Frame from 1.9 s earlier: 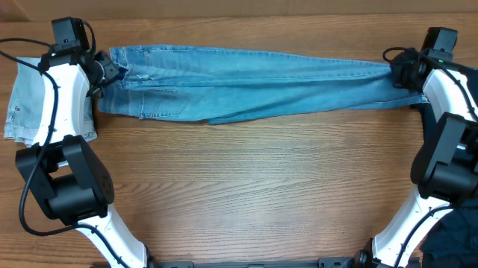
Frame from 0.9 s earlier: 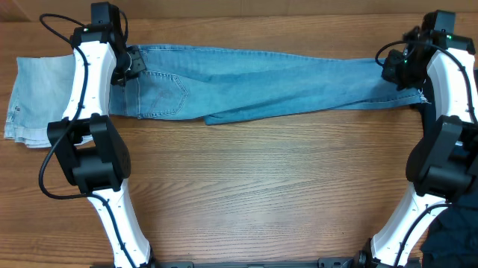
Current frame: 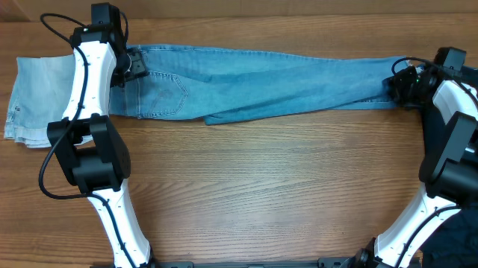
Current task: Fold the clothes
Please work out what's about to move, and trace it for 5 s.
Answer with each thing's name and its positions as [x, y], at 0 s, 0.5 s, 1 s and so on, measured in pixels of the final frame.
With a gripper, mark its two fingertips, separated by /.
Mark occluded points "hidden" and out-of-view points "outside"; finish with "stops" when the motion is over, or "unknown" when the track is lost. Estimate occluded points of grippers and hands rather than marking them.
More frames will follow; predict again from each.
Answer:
blue jeans with frayed hems: [238, 83] [238, 83] [238, 83] [238, 83] [238, 83] [238, 83] [238, 83] [239, 83] [240, 85] [245, 85] [249, 86]
robot's left gripper: [122, 81]/[142, 74] [122, 81]/[142, 74] [122, 81]/[142, 74] [122, 82]/[142, 76] [122, 83]/[143, 77] [122, 85]/[143, 78] [121, 86]/[143, 79] [120, 91]/[141, 85] [125, 105]/[145, 99] [129, 114]/[147, 108] [106, 70]/[128, 62]
robot's right gripper: [384, 81]/[388, 91] [390, 89]/[393, 95] [373, 85]/[375, 93] [390, 75]/[394, 83] [401, 67]/[408, 78] [402, 67]/[409, 76] [404, 66]/[408, 73] [404, 82]/[404, 82] [410, 95]/[410, 95] [418, 93]/[419, 93] [421, 57]/[446, 67]

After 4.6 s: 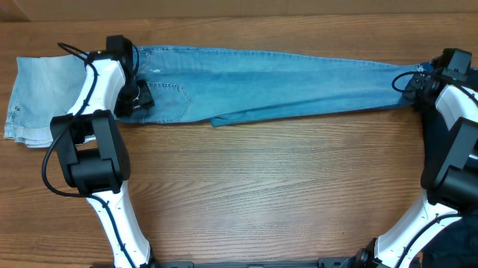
blue jeans with frayed hems: [246, 86] [249, 86] [251, 86] [251, 87] [252, 92] [254, 100] [250, 103] [242, 99] [240, 93] stops
robot's left gripper: [129, 115]/[147, 109] [110, 69]/[128, 63] [151, 94]/[153, 94] [152, 104]/[154, 104] [153, 140]/[154, 140] [133, 83]/[164, 86] [159, 83]/[180, 104] [163, 73]/[164, 73] [167, 62]/[168, 63] [167, 75]/[171, 77] [166, 75]/[172, 79]
robot's right gripper: [419, 93]/[419, 93] [406, 58]/[415, 61] [342, 72]/[342, 72] [335, 91]/[335, 91] [333, 110]/[333, 110] [331, 113]/[336, 114] [334, 93]/[350, 97] [333, 84]/[355, 86] [337, 73]/[361, 71] [370, 82]/[398, 75] [368, 87]/[380, 78]

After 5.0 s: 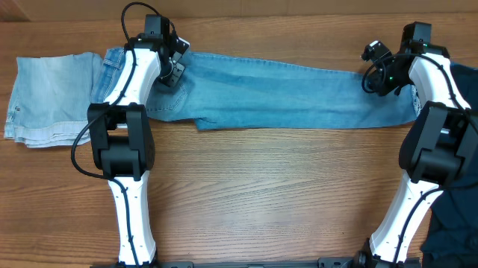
robot's left gripper: [166, 75]/[172, 79] [166, 76]/[168, 77] [160, 61]/[160, 61] [154, 55]/[162, 59] [136, 55]/[172, 59] [119, 82]/[152, 76] [119, 82]/[152, 77] [119, 81]/[152, 77] [116, 73]/[148, 69] [139, 89]/[152, 88] [120, 64]/[138, 63]
robot's right gripper: [368, 87]/[380, 78] [371, 85]/[371, 85] [380, 63]/[380, 63] [377, 63]/[377, 63] [366, 62]/[398, 70] [376, 89]/[397, 108] [388, 101]/[388, 102] [399, 93]/[410, 103] [395, 87]/[421, 97] [376, 104]/[376, 104] [385, 92]/[385, 92]

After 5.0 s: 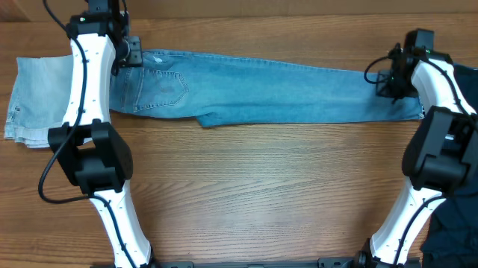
robot's left gripper: [120, 64]/[138, 63] [132, 66]/[134, 65] [116, 64]/[122, 63] [126, 97]/[134, 96] [134, 83]/[148, 81] [148, 74]/[160, 74] [152, 81]/[167, 83] stops
robot's right gripper: [385, 92]/[385, 92] [335, 89]/[335, 89] [333, 96]/[333, 96] [340, 102]/[343, 102] [377, 105]/[386, 110] [262, 125]/[270, 121] [222, 136]/[233, 118] [218, 140]/[225, 123] [220, 132]/[228, 113] [208, 135]/[215, 116] [223, 131]/[223, 131]

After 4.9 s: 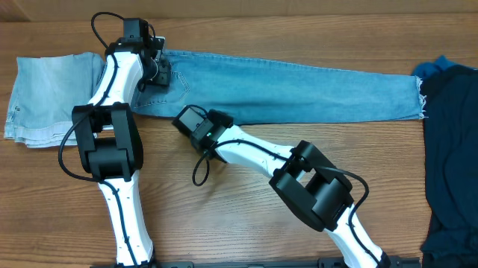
blue jeans with frayed hems: [249, 90] [246, 92] [244, 94] [242, 96] [242, 96] [242, 96] [242, 96] [242, 96] [242, 97] [242, 97] [258, 95]
robot's left gripper: [151, 78]/[168, 80] [152, 78]/[168, 80] [138, 75]/[156, 77] [140, 60]/[167, 61] [149, 69]/[183, 68] [149, 69]/[183, 69] [150, 69]/[183, 68] [150, 69]/[183, 68] [150, 69]/[183, 68] [150, 69]/[183, 68] [156, 63]/[188, 59]
robot's right gripper: [219, 126]/[219, 126] [224, 138]/[224, 138] [219, 157]/[231, 139] [309, 86]/[339, 87] [415, 92]/[439, 113] [395, 108]/[416, 124] [393, 101]/[412, 116] [391, 95]/[404, 107] [386, 105]/[395, 111] [392, 113]/[392, 113] [416, 99]/[416, 99]

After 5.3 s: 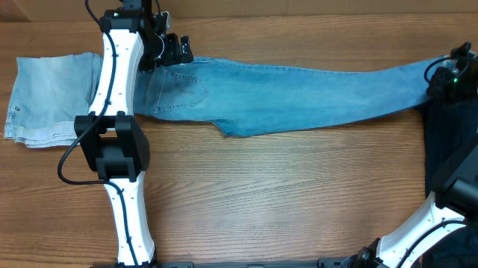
blue jeans with frayed hems: [267, 95] [255, 94] [243, 94] [238, 94] [235, 95] stops
robot's left gripper: [161, 65]/[192, 59] [134, 24]/[172, 19] [111, 25]/[151, 17] [106, 29]/[146, 20] [104, 31]/[144, 23] [104, 31]/[144, 23] [107, 37]/[147, 29] [113, 45]/[152, 37] [116, 49]/[155, 41] [156, 89]/[169, 87] [151, 91]/[171, 87]
robot's right gripper: [434, 88]/[434, 88] [374, 57]/[375, 57] [311, 72]/[311, 72] [278, 79]/[279, 79] [267, 89]/[269, 89] [246, 100]/[257, 95] [245, 92]/[257, 87] [227, 102]/[238, 99] [243, 67]/[258, 66] [316, 80]/[336, 83] [319, 104]/[335, 109]

